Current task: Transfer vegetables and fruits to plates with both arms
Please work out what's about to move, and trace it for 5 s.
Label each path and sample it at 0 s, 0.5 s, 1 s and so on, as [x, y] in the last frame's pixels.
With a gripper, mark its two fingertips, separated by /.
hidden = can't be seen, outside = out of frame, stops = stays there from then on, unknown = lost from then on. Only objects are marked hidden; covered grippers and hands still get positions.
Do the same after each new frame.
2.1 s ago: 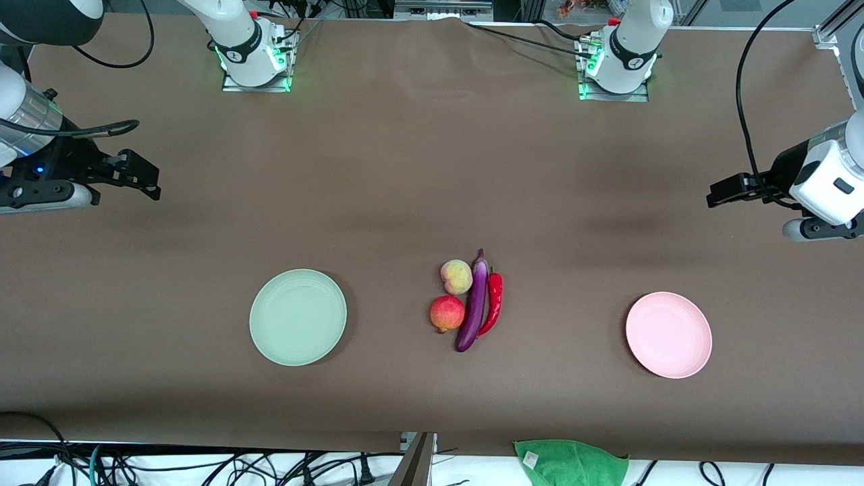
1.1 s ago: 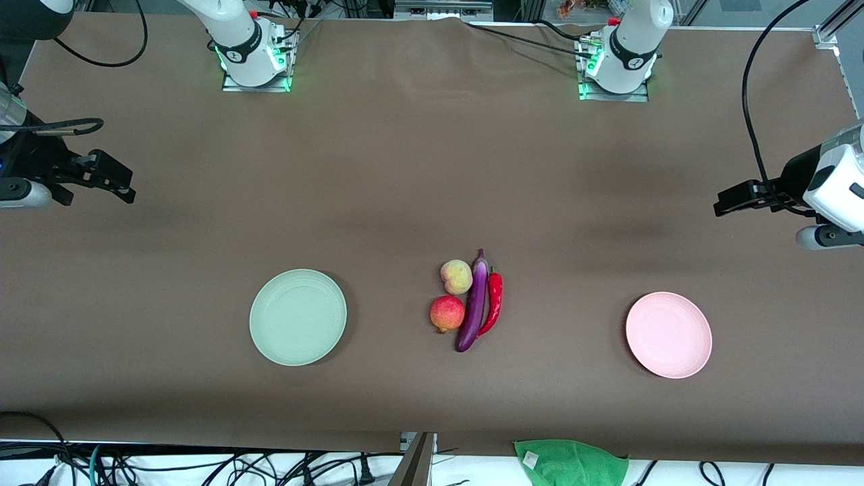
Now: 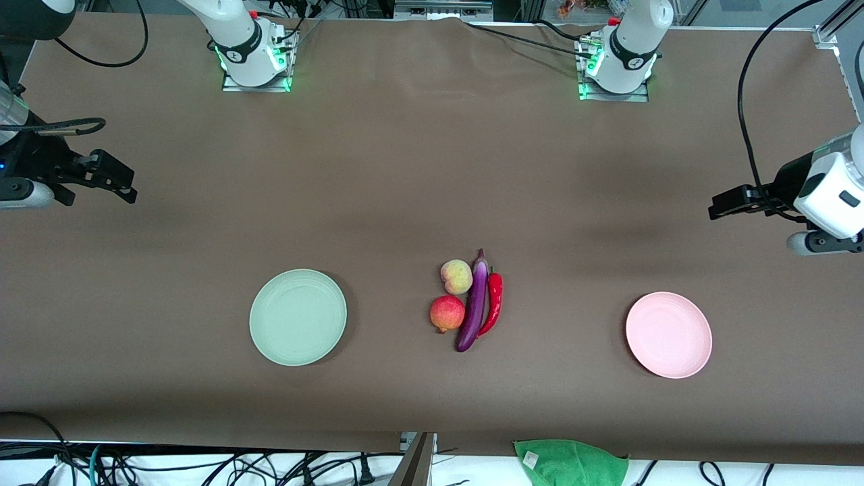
red chili pepper: [493, 302] [493, 302] [493, 302] [493, 302] [493, 302] [493, 302] [493, 302] [502, 307] [521, 315] [605, 338] [633, 342]
robot's left gripper: [711, 214]/[761, 210] [691, 222]/[740, 220] [612, 256]/[657, 254] [541, 285]/[581, 283] [494, 292]/[531, 291] [488, 301]/[523, 300] [488, 304]/[522, 302] [498, 305]/[514, 305] [513, 317]/[523, 317] [606, 340]/[616, 342] [658, 344]/[668, 347]
robot's right gripper: [75, 200]/[132, 198] [75, 200]/[132, 198] [75, 200]/[132, 199] [75, 200]/[131, 199] [68, 200]/[124, 199] [64, 200]/[120, 199] [71, 202]/[127, 201] [119, 203]/[170, 200] [212, 229]/[256, 221] [345, 265]/[384, 271] [402, 283]/[438, 289]

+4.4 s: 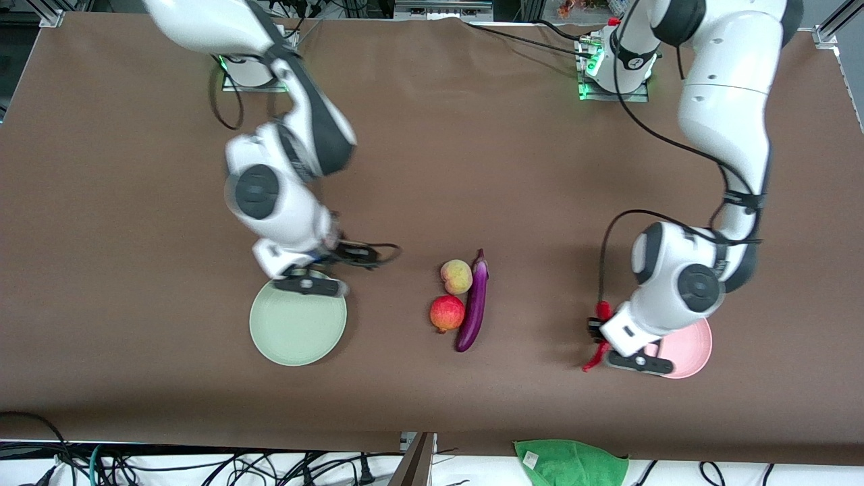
red chili pepper: [602, 337] [630, 342] [658, 346] [682, 350] stops
purple eggplant: [474, 302] [474, 302] [474, 302] [474, 302] [474, 302] [474, 302] [474, 302] [474, 302] [475, 303] [480, 305] [497, 312]
red pomegranate: [447, 313] [447, 313] [447, 313] [446, 314] [439, 316] [433, 319] [412, 320] [351, 313] [305, 306] [303, 298] [301, 292]
robot's left gripper: [598, 339]/[608, 340] [654, 344]/[664, 347] [666, 341]/[680, 345] [657, 338]/[689, 346] [630, 339]/[665, 347] [581, 334]/[617, 339] [560, 330]/[596, 333] [506, 311]/[542, 312] [467, 302]/[502, 303] [468, 307]/[497, 308] [476, 312]/[493, 312]
robot's right gripper: [331, 262]/[370, 267] [401, 281]/[437, 288] [419, 297]/[454, 301] [422, 311]/[457, 312] [425, 313]/[459, 314] [426, 320]/[453, 321] [399, 320]/[427, 320] [334, 329]/[363, 322] [278, 312]/[305, 301] [260, 311]/[295, 295] [347, 277]/[384, 277]

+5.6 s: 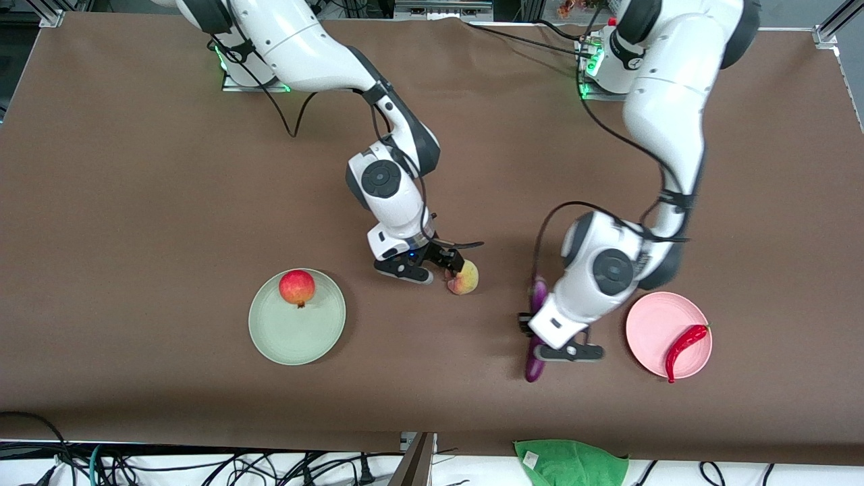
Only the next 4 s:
purple eggplant: [537, 329] [630, 343] [669, 336] [663, 332] [669, 333] stops
red pomegranate: [297, 288] [279, 290] [285, 288] [282, 290] hidden hidden [281, 290] stops
yellow-pink peach: [462, 277] [462, 278] [462, 278] [456, 285] [396, 298] [328, 309] [315, 309] [323, 302] [322, 301]
robot's left gripper: [530, 332]/[544, 333] [617, 344]/[632, 348] [658, 340]/[672, 345] [652, 334]/[665, 339] [659, 333]/[675, 339] [654, 332]/[690, 345] [665, 323]/[704, 332] [679, 293]/[725, 297] [718, 239]/[773, 238]
robot's right gripper: [421, 265]/[454, 274] [439, 265]/[471, 275] [442, 273]/[472, 282] [441, 281]/[466, 289] [387, 293]/[416, 299] [288, 317]/[320, 312] [280, 312]/[318, 305] [254, 281]/[296, 272] [170, 203]/[219, 194]

